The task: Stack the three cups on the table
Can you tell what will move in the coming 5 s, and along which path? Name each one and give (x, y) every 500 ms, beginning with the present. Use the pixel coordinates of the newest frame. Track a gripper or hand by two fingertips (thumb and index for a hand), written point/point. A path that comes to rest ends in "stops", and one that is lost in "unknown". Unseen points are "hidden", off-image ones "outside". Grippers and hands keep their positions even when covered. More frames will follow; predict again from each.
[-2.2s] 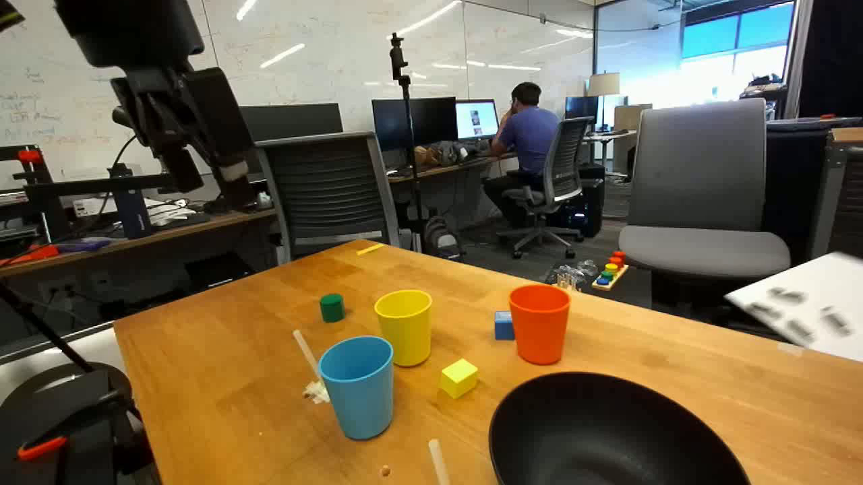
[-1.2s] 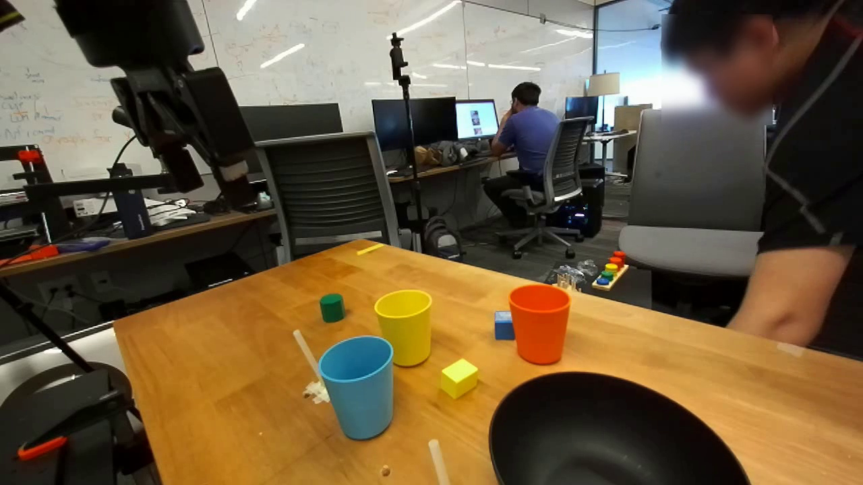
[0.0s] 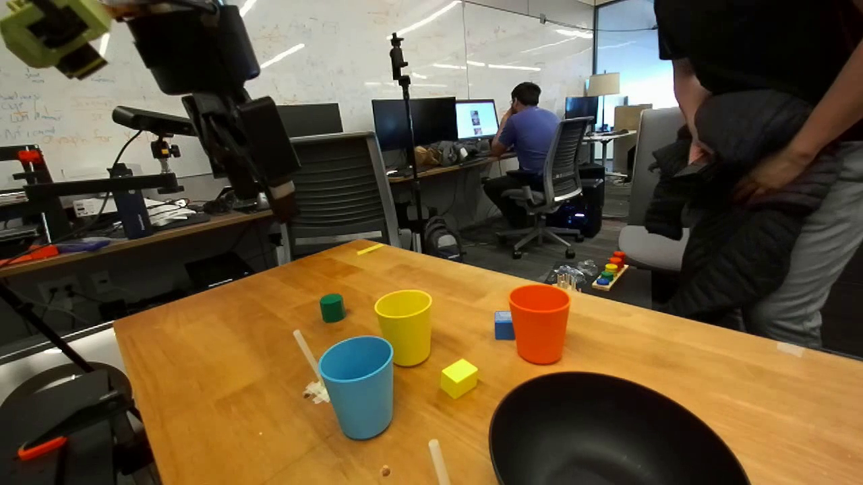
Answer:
blue cup: (359, 387) (359, 387) (359, 387) (359, 387) (359, 387) (359, 387) (359, 386) (359, 383) (360, 371) (365, 344) (371, 316)
hand on the left: (709, 158)/(696, 167) (744, 153)/(722, 170) (713, 196)/(713, 205) (699, 144)/(708, 151) (717, 110)/(729, 111) (732, 100)/(748, 102) (728, 121)/(742, 124) (733, 122)/(749, 124) (734, 124)/(750, 126) (729, 128)/(744, 131) (726, 130)/(740, 135)
hand on the right: (740, 186)/(735, 201) (742, 205)/(756, 219) (710, 250)/(722, 285) (698, 171)/(680, 192) (722, 146)/(717, 153) (773, 104)/(780, 101) (748, 124)/(745, 130) (755, 122)/(749, 131) (757, 120)/(750, 132) (752, 118)/(747, 130) (750, 117)/(745, 130)
gripper: (289, 219)/(251, 199) (333, 250)/(298, 228) (349, 278)/(317, 253) (348, 304)/(318, 275) (356, 323)/(325, 294) (360, 351)/(327, 320) (354, 374)/(329, 346) (345, 368)/(338, 361) (349, 363)/(347, 361) (353, 353)/(351, 352) (359, 293)/(357, 292)

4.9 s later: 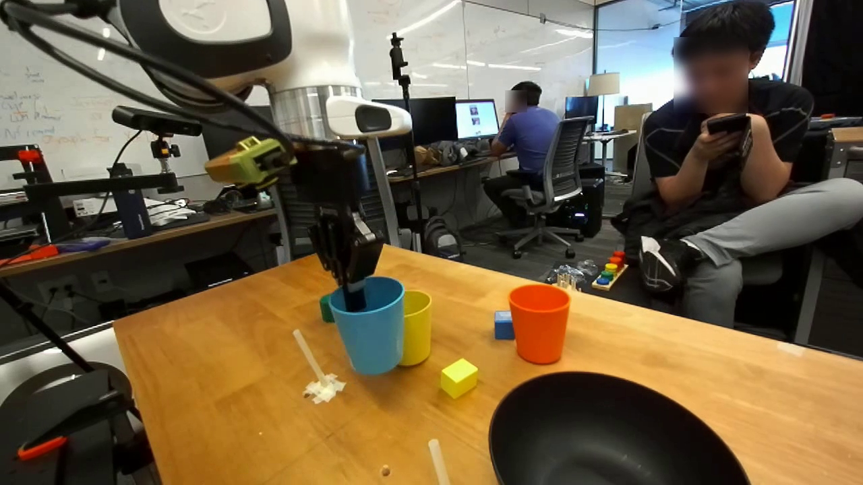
blue cup: (368, 325) (380, 294) (393, 263) (401, 269) (402, 295) (403, 312) stops
hand on the left: (725, 131)/(739, 135) (728, 130)/(745, 134) (730, 128)/(750, 134) stops
hand on the right: (748, 116)/(744, 129) (753, 120)/(748, 132) (758, 124)/(751, 134) stops
gripper: (357, 310)/(355, 309) (368, 255)/(366, 255) (380, 235)/(378, 235) (390, 259)/(388, 259) (388, 286)/(386, 285) (392, 298)/(389, 296) (405, 297)/(383, 287) (417, 272)/(383, 257) (449, 231)/(415, 217) (492, 228)/(457, 209) (527, 244)/(494, 219)

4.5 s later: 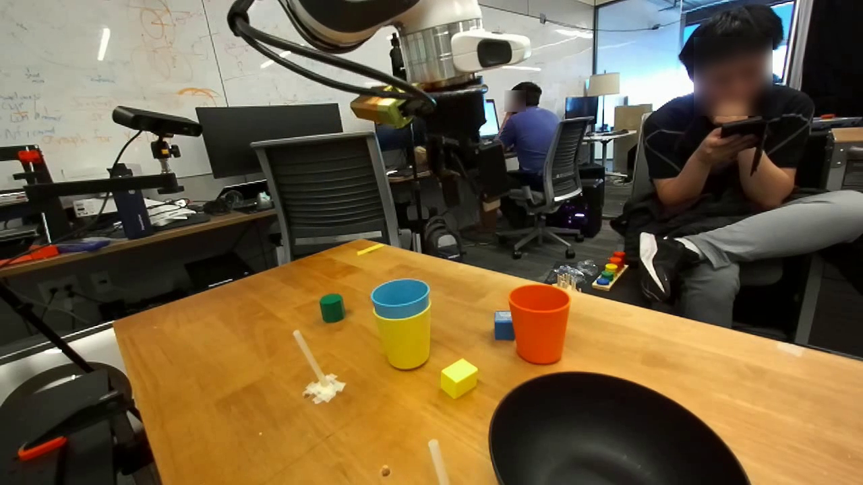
orange cup: (539, 323) (539, 323) (539, 323) (539, 323) (539, 323) (536, 322) (534, 319) (539, 316) (528, 295) (493, 258) (452, 239)
gripper: (489, 227)/(455, 209) (525, 243)/(492, 218) (540, 260)/(510, 234) (541, 272)/(513, 245) (535, 293)/(509, 263) (523, 300)/(513, 286) (525, 293)/(523, 290) (529, 289)/(527, 287) (519, 268)/(517, 267) (484, 234)/(482, 233) (420, 193)/(418, 193)

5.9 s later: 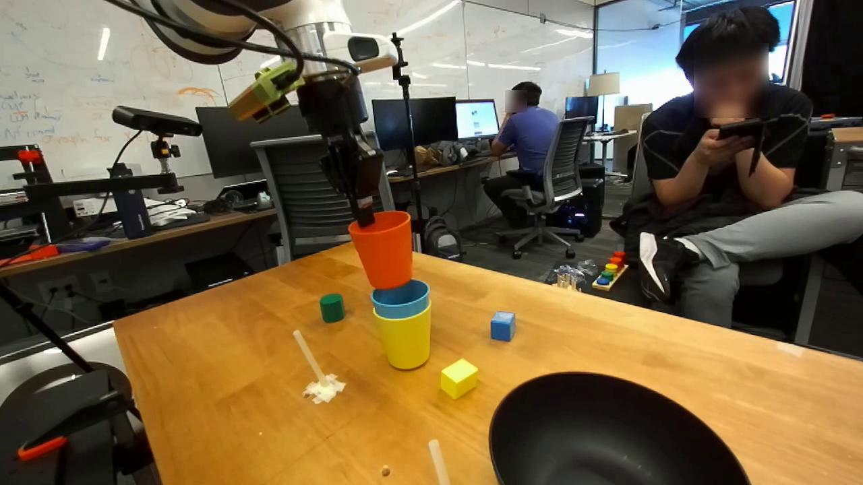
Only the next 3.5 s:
orange cup: (383, 249) (389, 257) (396, 268) (395, 277) (397, 288) (399, 298) stops
gripper: (368, 225)/(366, 224) (372, 232)/(370, 232) (380, 243)/(378, 243) (380, 251)/(379, 251) (382, 263)/(380, 262) (387, 271)/(381, 268) (402, 264)/(376, 252) (392, 222)/(355, 214)

